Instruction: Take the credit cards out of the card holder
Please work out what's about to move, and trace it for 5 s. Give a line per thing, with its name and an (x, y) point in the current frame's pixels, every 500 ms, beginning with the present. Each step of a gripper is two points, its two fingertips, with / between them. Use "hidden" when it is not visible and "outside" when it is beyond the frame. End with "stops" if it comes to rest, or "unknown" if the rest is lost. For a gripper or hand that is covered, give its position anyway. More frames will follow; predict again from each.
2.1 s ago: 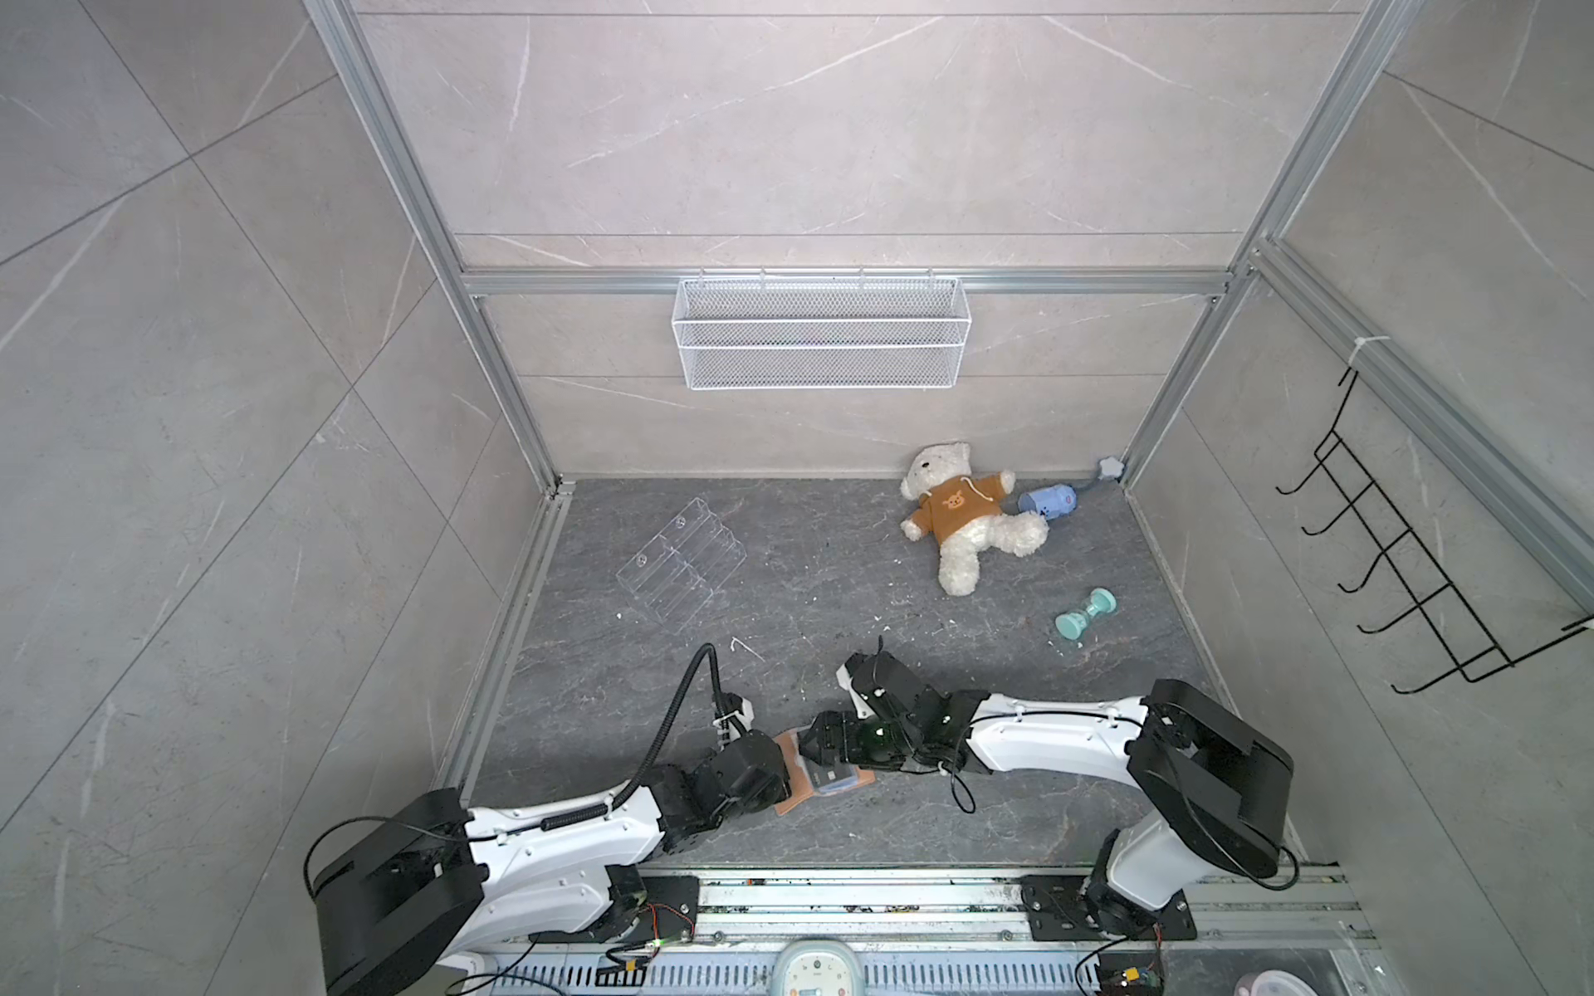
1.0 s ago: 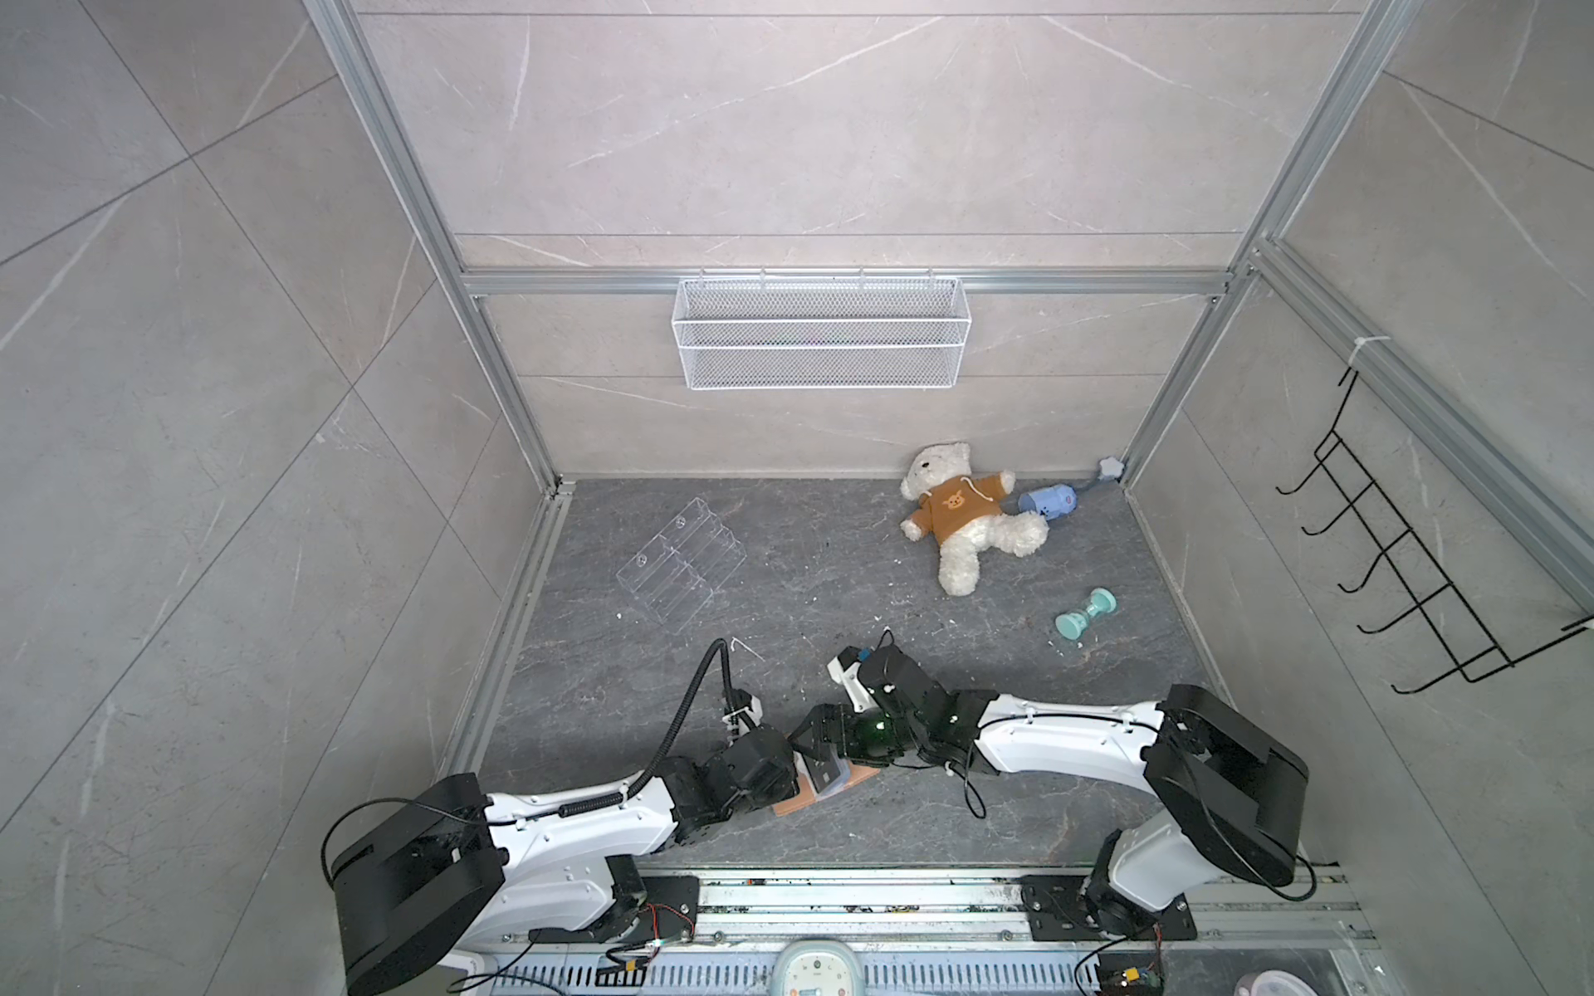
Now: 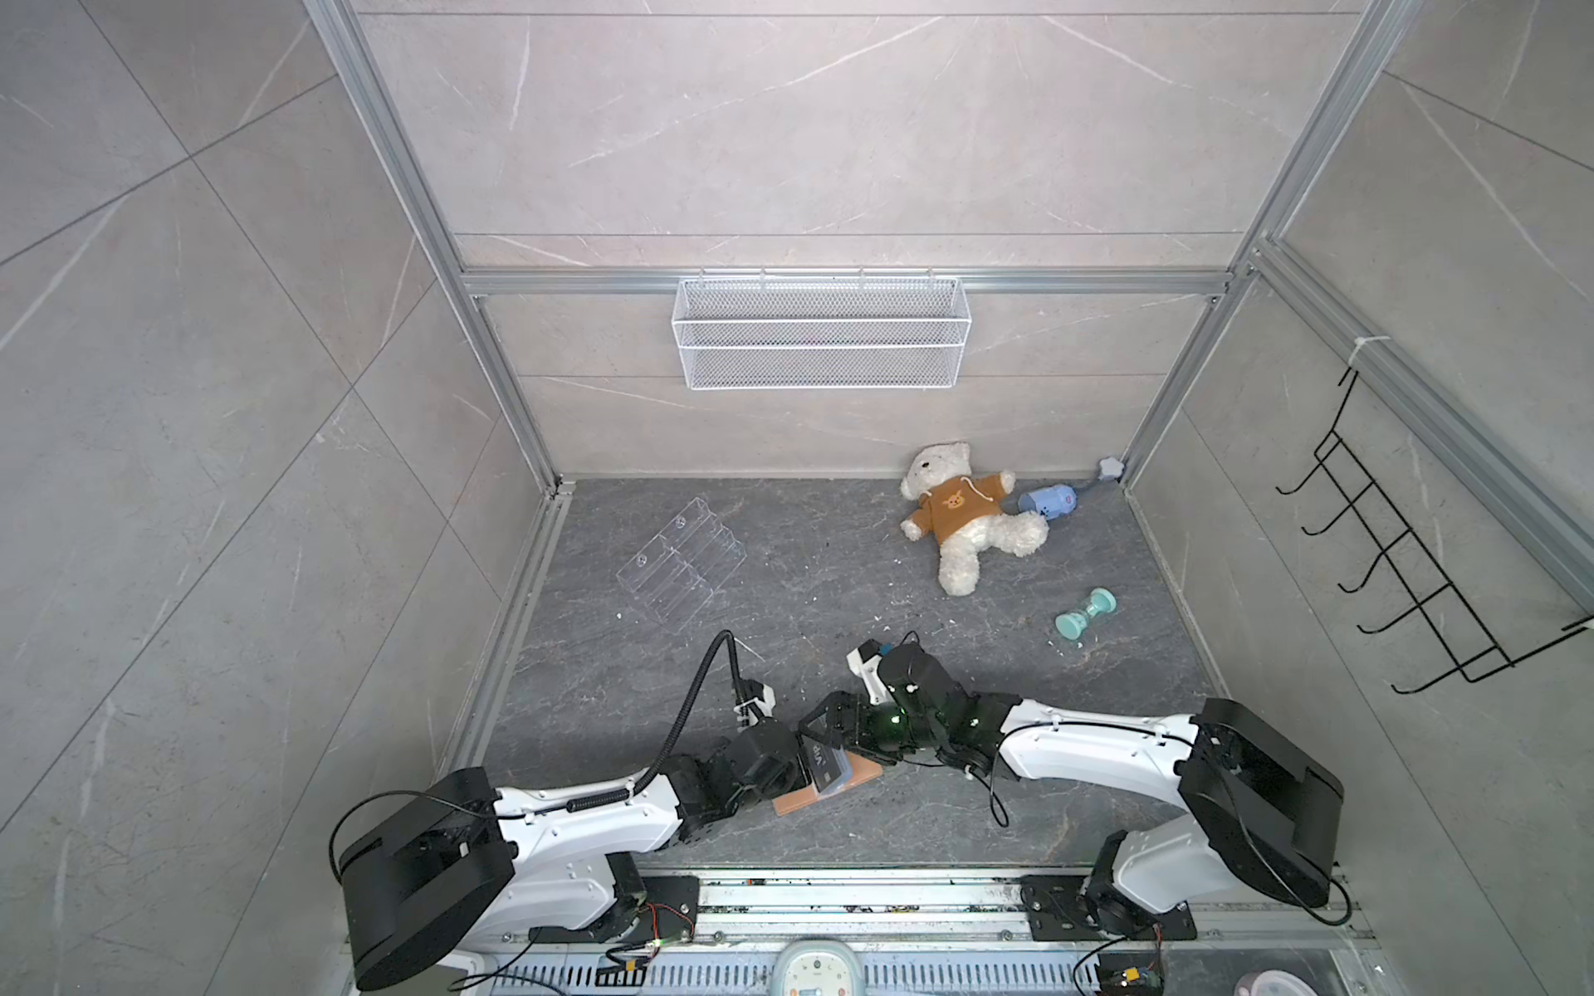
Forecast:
left gripper: (812, 779)/(804, 757) (810, 780)/(803, 757) (797, 785)/(792, 760) (788, 791)/(783, 767) (790, 794)/(785, 772) (792, 794)/(787, 772) (792, 801)/(787, 779) (780, 811)/(775, 789) (767, 803)/(768, 779) (778, 798)/(786, 773) (779, 801)/(790, 773)
right gripper: (797, 727)/(809, 740) (787, 722)/(804, 737) (785, 725)/(800, 738) (798, 731)/(812, 744) (814, 736)/(826, 748) (812, 739)/(825, 752) (791, 735)/(806, 747) (755, 735)/(770, 747) (770, 734)/(785, 746) (815, 720)/(829, 731) (820, 736)/(832, 746)

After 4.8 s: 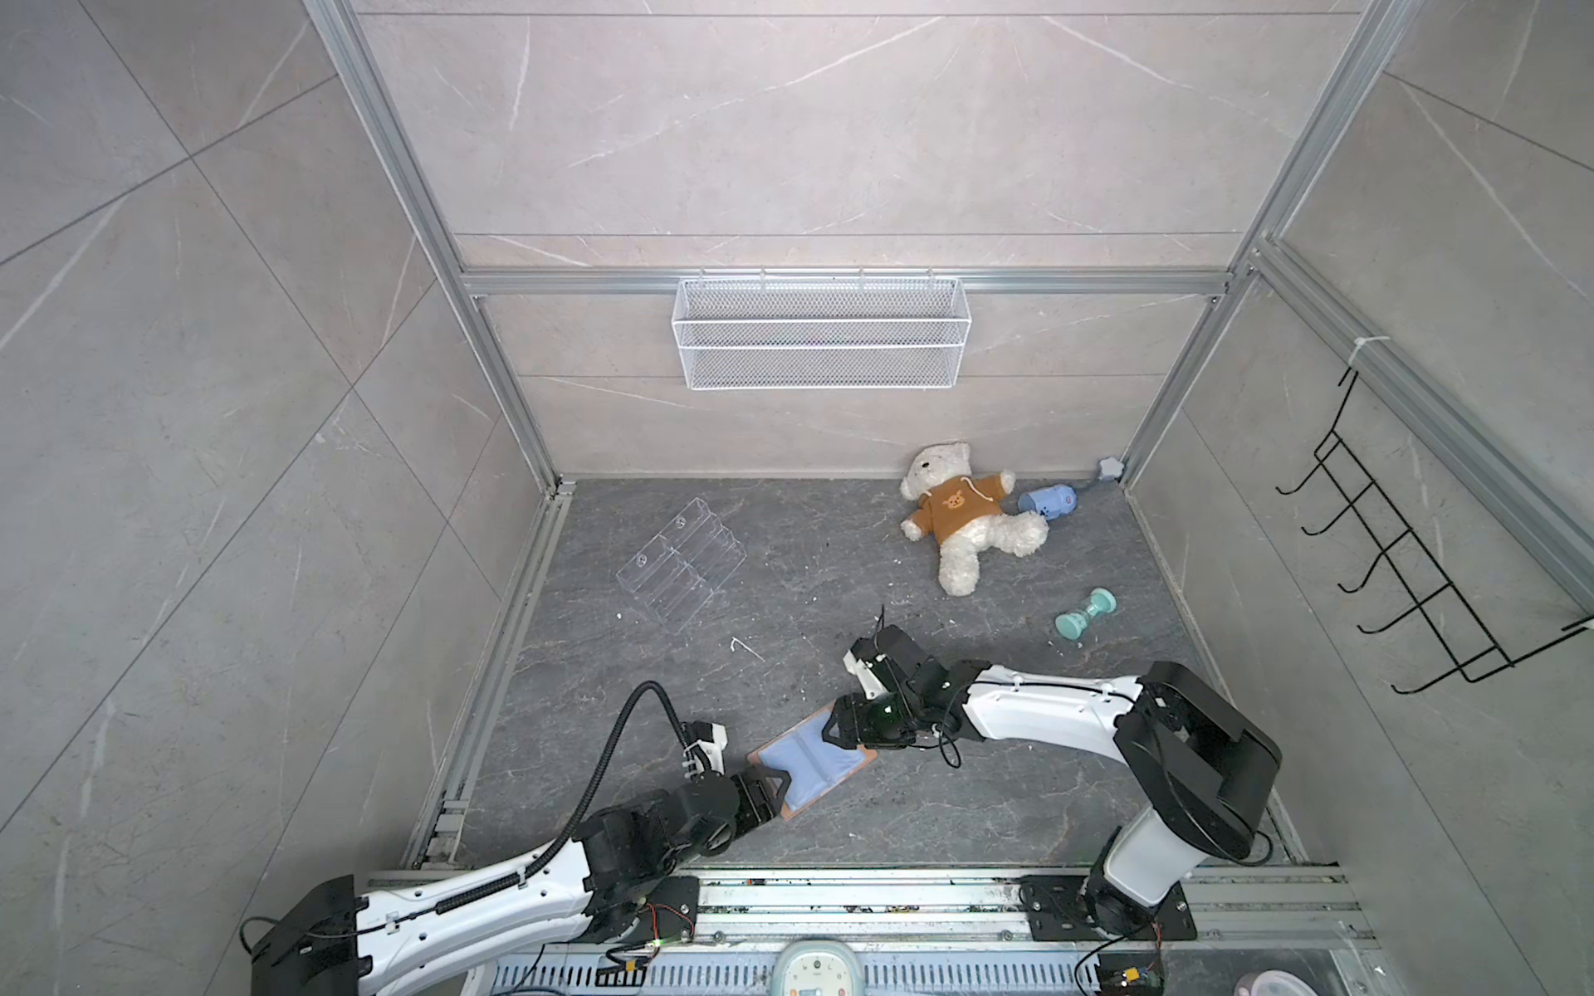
brown card holder with blue sleeves: (812, 762) (804, 759) (796, 758) (794, 761) (794, 762) (796, 762) (804, 758) (820, 747) (831, 738) stops
left gripper: (780, 802)/(790, 774) (778, 800)/(792, 770) (776, 801)/(793, 769) (776, 804)/(792, 770) (777, 804)/(794, 769) (773, 804)/(787, 774) (775, 799)/(785, 774) (787, 784)/(797, 759) (795, 770)/(806, 746) stops
right gripper: (822, 735)/(834, 745) (816, 740)/(829, 750) (808, 746)/(820, 756) (773, 749)/(785, 761) (749, 747)/(763, 760) (775, 737)/(790, 749) (813, 735)/(827, 745) (832, 738)/(844, 749) (839, 729)/(852, 741) stops

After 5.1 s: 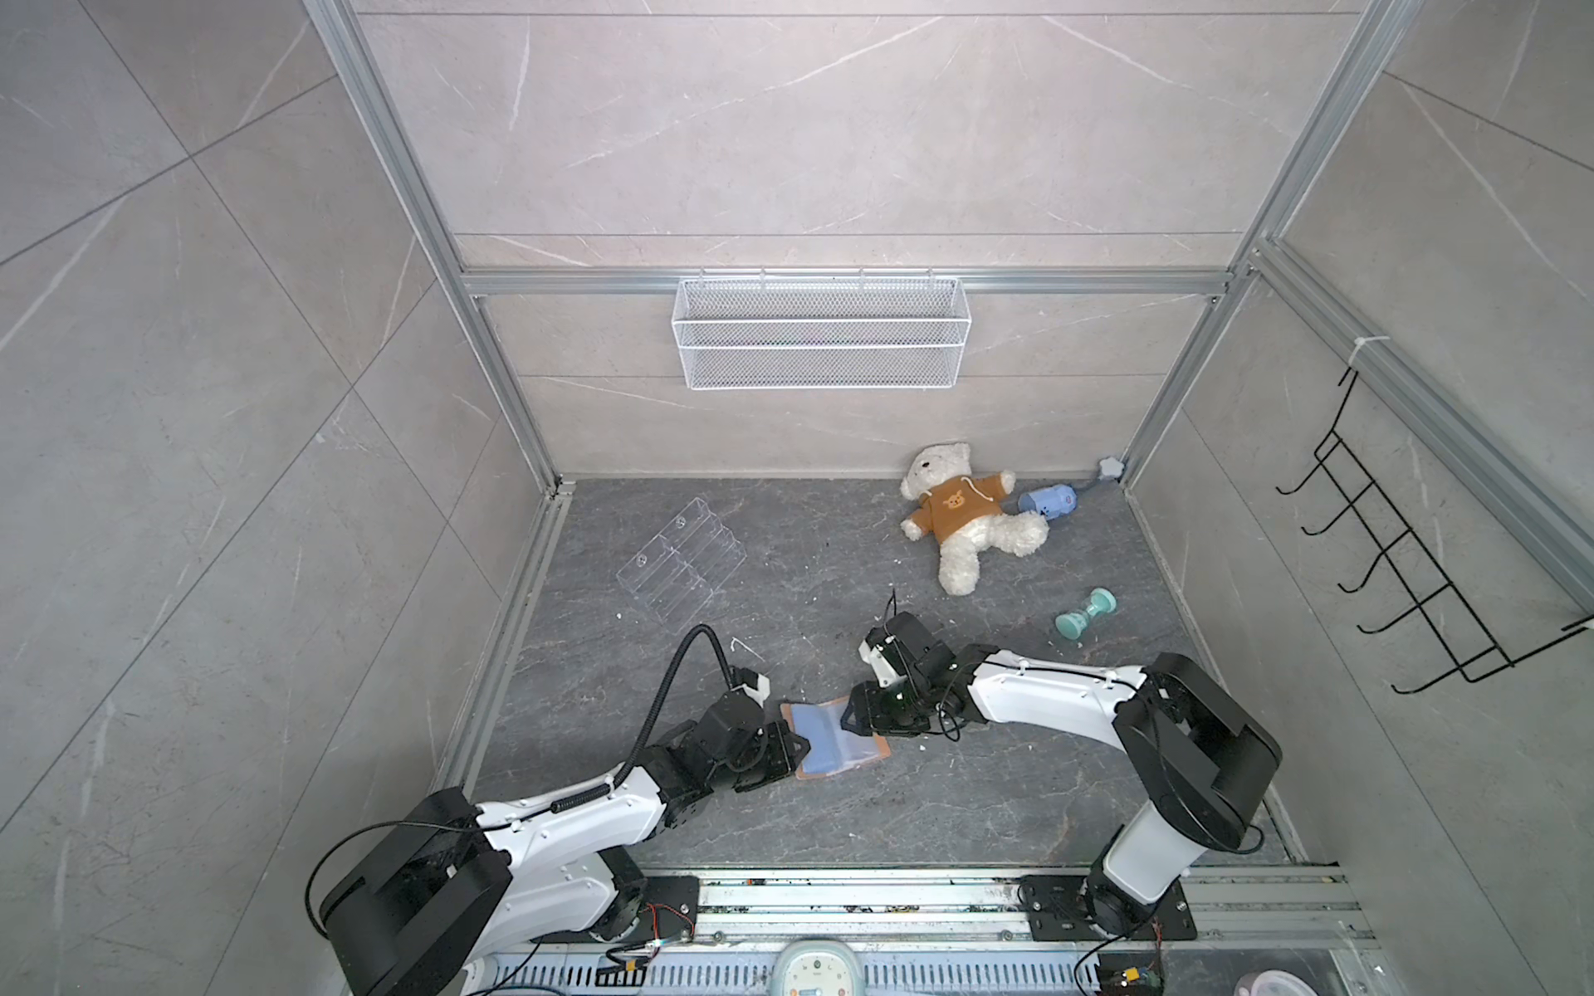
right gripper: (839, 722)/(852, 732) (823, 722)/(836, 732) (822, 722)/(834, 732) (814, 731)/(828, 743) (796, 742)/(811, 756) (793, 748)/(808, 763) (834, 726)/(847, 739) (829, 731)/(843, 745) (811, 746)/(825, 762) (807, 753)/(822, 770) (846, 730)/(858, 746)

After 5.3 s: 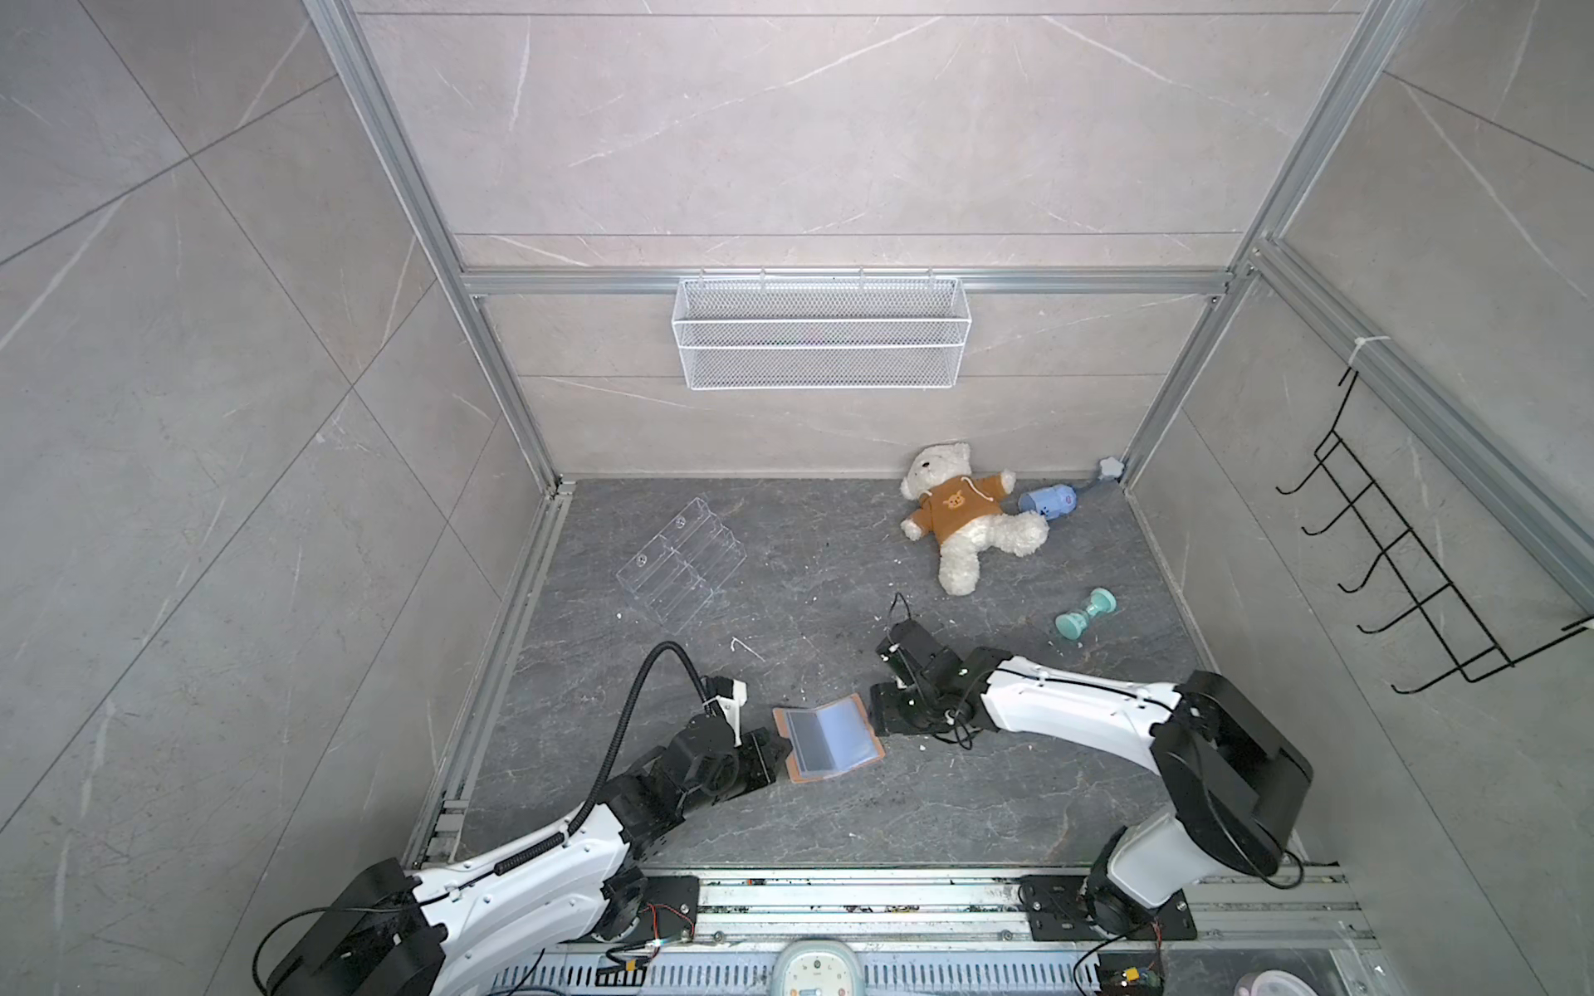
left gripper: (777, 769)/(792, 742) (777, 769)/(792, 742) (777, 769)/(792, 742) (777, 769)/(792, 742) (785, 765)/(799, 739) (798, 759)/(811, 734) (812, 752)/(822, 729) stops
right gripper: (869, 717)/(879, 732) (834, 740)/(847, 757) (800, 762)/(814, 782) (803, 762)/(818, 782) (816, 753)/(831, 771) (836, 739)/(850, 754) (856, 725)/(869, 737) stops

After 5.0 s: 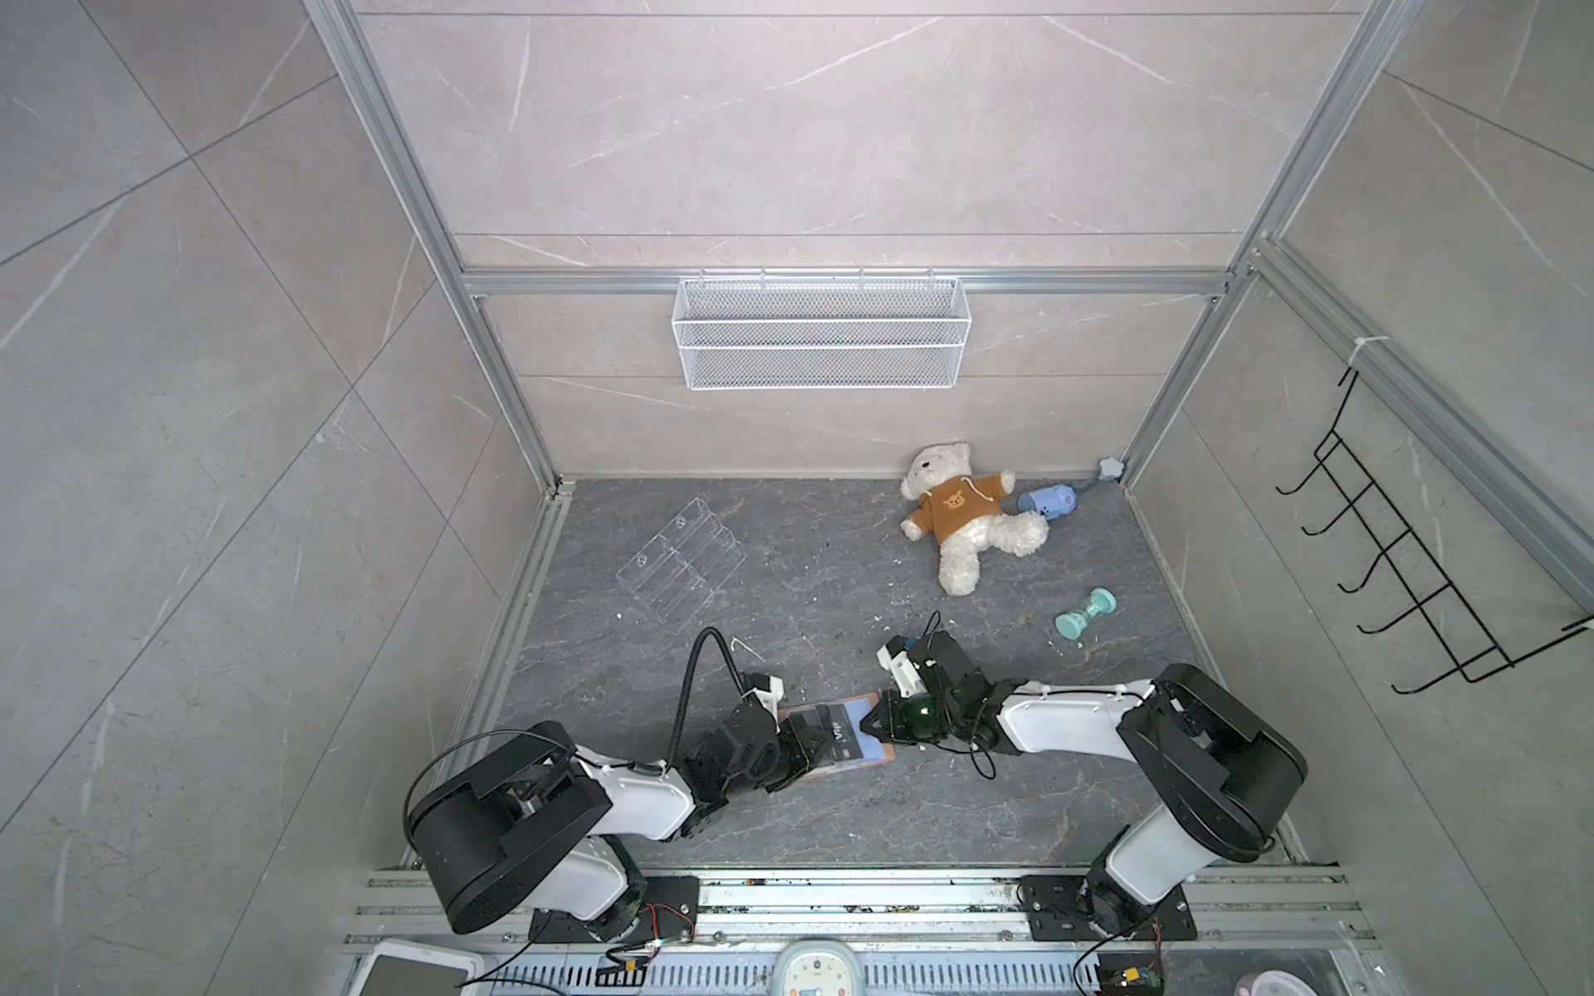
left gripper: (812, 757)/(819, 737) (814, 746)/(819, 733) (827, 731)/(829, 721) (844, 722)/(842, 712) (849, 722)/(847, 712) (849, 722)/(847, 712) (845, 730)/(841, 712) (790, 694)/(796, 670) (691, 605)/(690, 576) (641, 578)/(632, 551) (632, 575)/(627, 553)
right gripper: (859, 725)/(872, 735) (858, 707)/(877, 724) (867, 670)/(885, 695) (897, 625)/(887, 652) (887, 657)/(887, 692) (864, 690)/(877, 722) (862, 704)/(868, 718) (864, 707)/(869, 715) (864, 702)/(869, 709) stops

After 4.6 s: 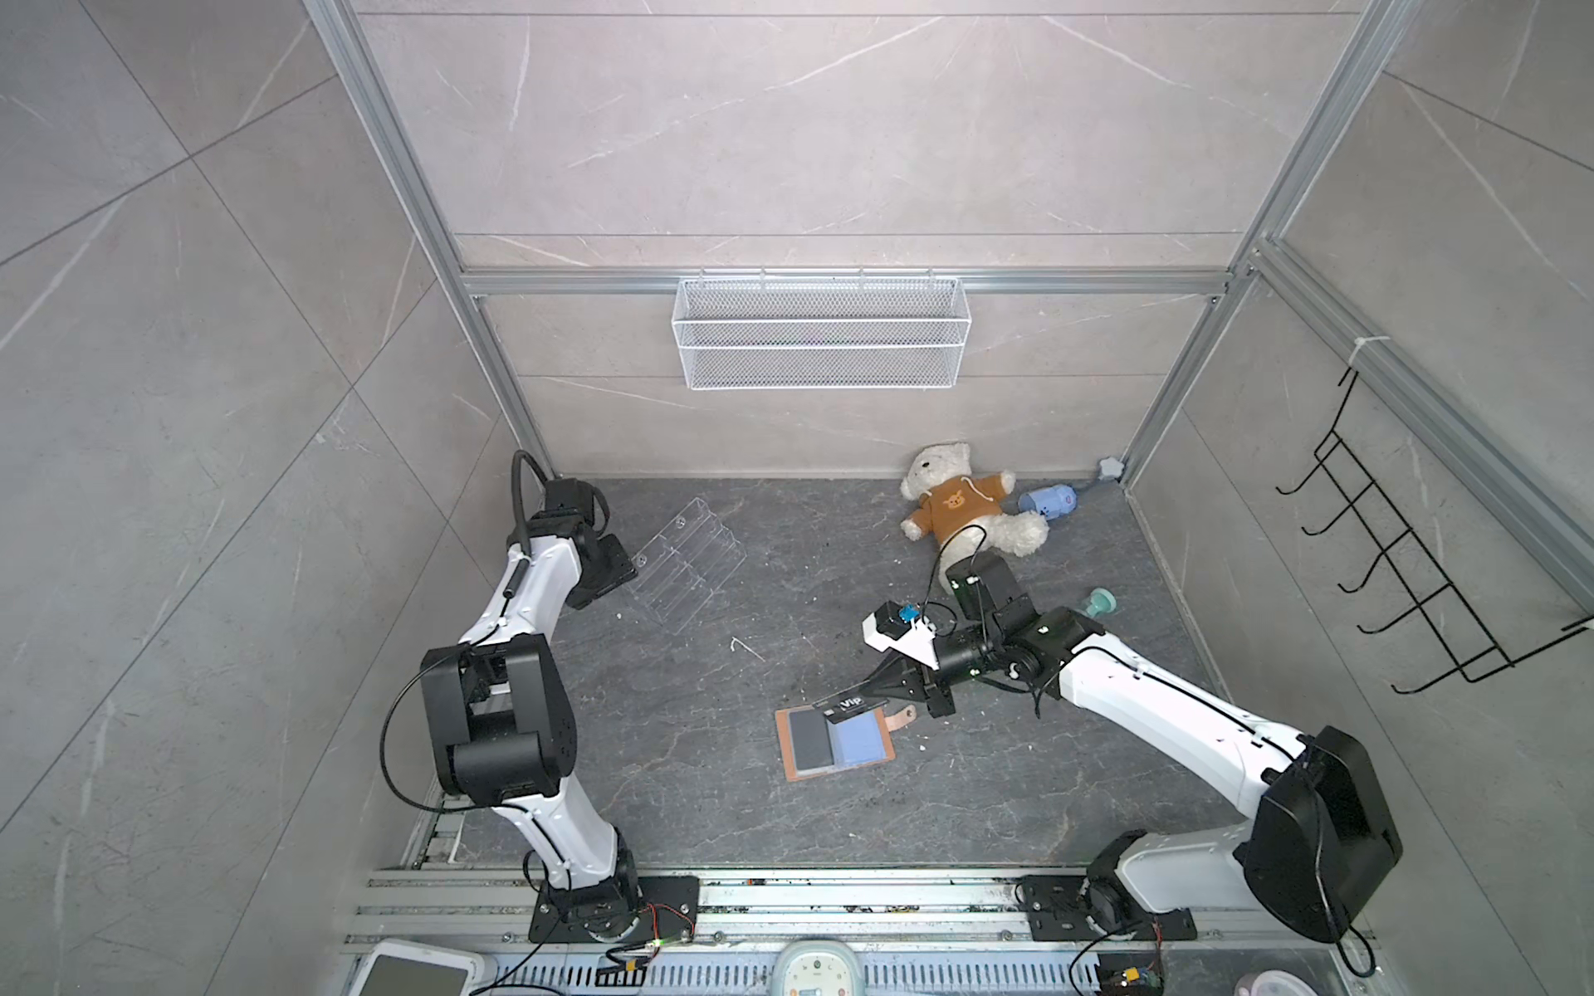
clear acrylic card stand: (680, 563) (680, 563) (681, 563) (686, 564) (690, 572) (693, 578) (714, 583) (745, 592) (786, 603) (808, 611) (803, 613)
left gripper: (633, 578)/(623, 553) (631, 574)/(628, 553) (632, 571)/(634, 554) (638, 573)/(638, 558) (638, 573)/(638, 559) (640, 573)/(640, 560) (662, 573)/(662, 561) (694, 575)/(694, 562) (739, 582)/(740, 569) (765, 589)/(768, 575) (764, 570)/(766, 550)

